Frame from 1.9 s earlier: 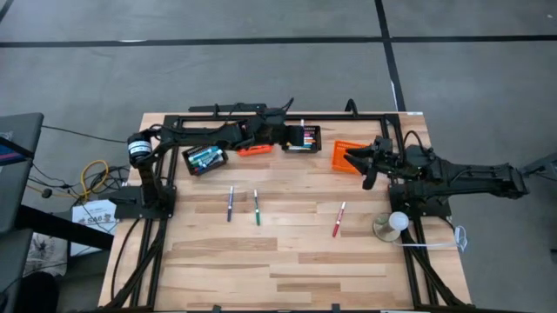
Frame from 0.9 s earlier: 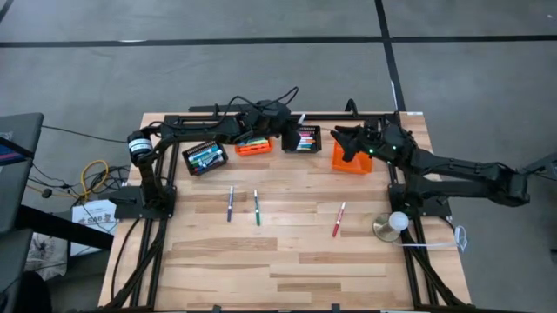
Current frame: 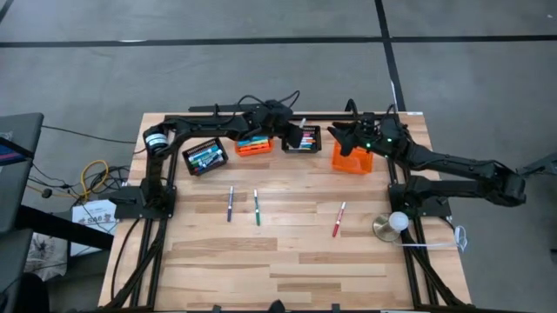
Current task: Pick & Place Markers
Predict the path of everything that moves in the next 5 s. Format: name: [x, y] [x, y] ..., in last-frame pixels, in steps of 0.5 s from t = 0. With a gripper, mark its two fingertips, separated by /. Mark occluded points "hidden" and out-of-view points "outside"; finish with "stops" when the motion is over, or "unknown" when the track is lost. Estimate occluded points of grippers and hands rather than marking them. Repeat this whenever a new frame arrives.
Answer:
pink-capped marker: [298, 130] [304, 133] [304, 130] [304, 128] [304, 126] [305, 126] [306, 123] [309, 123] [313, 124] [312, 128] [306, 134]
robot's left gripper: [300, 128]/[302, 129] [305, 131]/[307, 133] [305, 124]/[307, 125] [305, 123]/[306, 124] [305, 123]/[306, 124] [305, 123]/[306, 124] [304, 123]/[307, 125] [300, 130]/[306, 135] [292, 143]/[300, 150] [268, 139]/[275, 146] [248, 143]/[253, 150]
robot's right gripper: [328, 127]/[332, 123] [318, 124]/[322, 121] [306, 118]/[310, 115] [297, 119]/[300, 116] [299, 117]/[301, 115] [300, 116]/[300, 116] [302, 114]/[302, 114] [305, 114]/[305, 114] [306, 118]/[307, 117] [307, 118]/[307, 118] [296, 130]/[296, 130]

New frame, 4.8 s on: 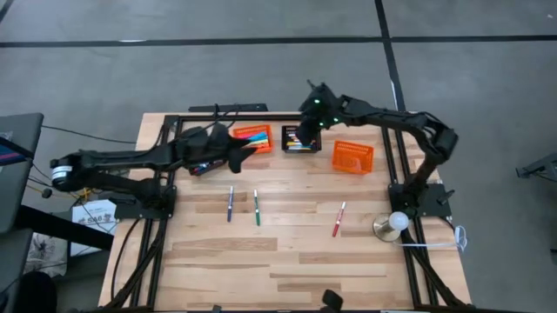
robot's left gripper: [252, 141]/[257, 148] [248, 143]/[253, 151] [248, 143]/[253, 151] [248, 143]/[253, 150] [248, 143]/[253, 150] [248, 143]/[253, 150] [251, 150]/[254, 158] [252, 156]/[255, 164] [259, 176]/[262, 181] [254, 193]/[261, 194] [253, 197]/[260, 197]
robot's right gripper: [296, 129]/[297, 129] [297, 135]/[297, 134] [297, 138]/[297, 137] [295, 140]/[297, 135] [296, 147]/[297, 143] [320, 174]/[322, 169] [320, 175]/[322, 169] [339, 174]/[341, 168] [360, 167]/[360, 163] [373, 163]/[373, 159] [372, 164]/[372, 160]

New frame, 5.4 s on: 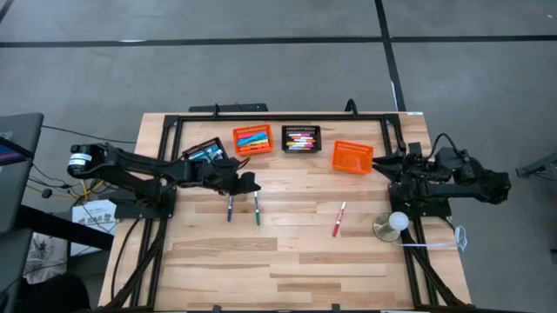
purple-capped marker: [230, 203] [230, 203] [230, 203] [230, 203] [230, 203] [230, 203] [230, 203] [229, 203] [235, 197] [259, 179] [271, 166]
robot's left gripper: [253, 190]/[261, 189] [229, 189]/[240, 189] [224, 196]/[236, 197] [224, 197]/[236, 198] [225, 195]/[237, 196] [226, 200]/[238, 200] [224, 204]/[235, 204] [228, 203]/[231, 203] [232, 197]/[233, 197] [260, 178]/[262, 178] [272, 163]/[273, 163]
robot's right gripper: [372, 166]/[372, 161] [372, 166]/[372, 161] [372, 165]/[372, 161] [372, 164]/[372, 160] [372, 164]/[372, 160] [372, 164]/[372, 160] [372, 164]/[372, 160] [372, 164]/[372, 160] [372, 164]/[372, 160] [372, 164]/[372, 160] [358, 170]/[358, 166]

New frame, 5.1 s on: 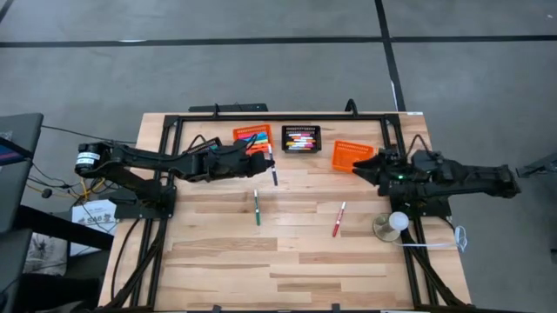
purple-capped marker: [272, 164] [276, 160] [276, 159] [276, 159] [277, 158] [277, 158] [278, 156] [295, 152] [312, 147] [329, 142] [336, 147]
robot's left gripper: [273, 163]/[274, 162] [276, 158]/[277, 158] [277, 157]/[278, 156] [277, 156]/[278, 156] [277, 156]/[278, 156] [277, 156]/[278, 156] [277, 156]/[279, 156] [275, 156]/[281, 157] [272, 151]/[277, 155] [265, 156]/[271, 160] [262, 158]/[269, 163]
robot's right gripper: [353, 170]/[353, 165] [327, 172]/[327, 166] [301, 166]/[301, 161] [280, 172]/[279, 167] [274, 172]/[274, 167] [274, 169]/[274, 169] [275, 166]/[275, 166] [276, 162]/[276, 162] [288, 150]/[288, 150] [326, 149]/[326, 149] [349, 158]/[350, 157]

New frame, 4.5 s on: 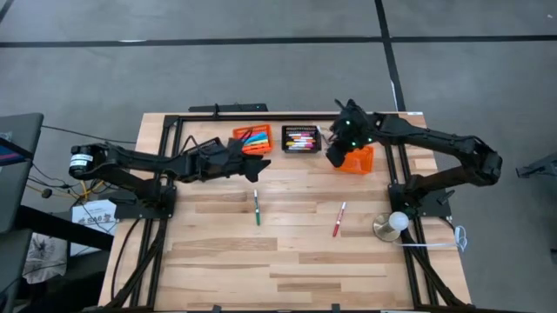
purple-capped marker: [329, 142] [336, 147] [344, 153] [348, 157] stops
robot's left gripper: [265, 156]/[271, 160] [262, 158]/[269, 163] [263, 159]/[269, 164] [263, 159]/[269, 164] [263, 159]/[270, 164] [263, 159]/[270, 163] [263, 158]/[270, 163] [264, 159]/[270, 164] [264, 178]/[270, 183] stops
robot's right gripper: [326, 149]/[326, 149] [349, 158]/[350, 157] [357, 160]/[357, 159] [360, 161]/[361, 159] [357, 161]/[358, 158] [356, 161]/[359, 155] [358, 151]/[362, 146] [358, 152]/[362, 147] [353, 163]/[356, 158] [350, 187]/[354, 184] [346, 209]/[352, 206]

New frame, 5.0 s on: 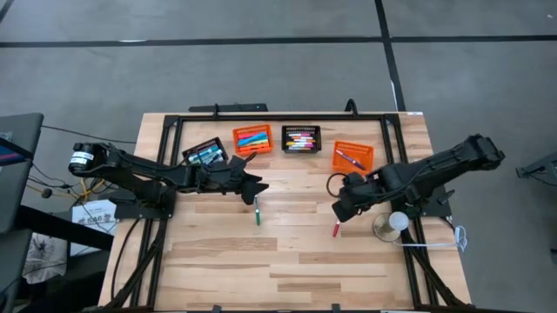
red-capped marker: [339, 219] [339, 219] [339, 219] [338, 218] [338, 217] [337, 215] [331, 204] [332, 190] [344, 175] [351, 160] [348, 156]
robot's right gripper: [346, 209]/[352, 206] [345, 213]/[351, 211] [340, 218]/[346, 217] [336, 217]/[343, 217] [335, 217]/[340, 217] [336, 214]/[336, 214] [328, 204]/[328, 204] [331, 186]/[331, 186] [346, 174]/[346, 174] [351, 152]/[351, 152] [351, 147]/[351, 147]

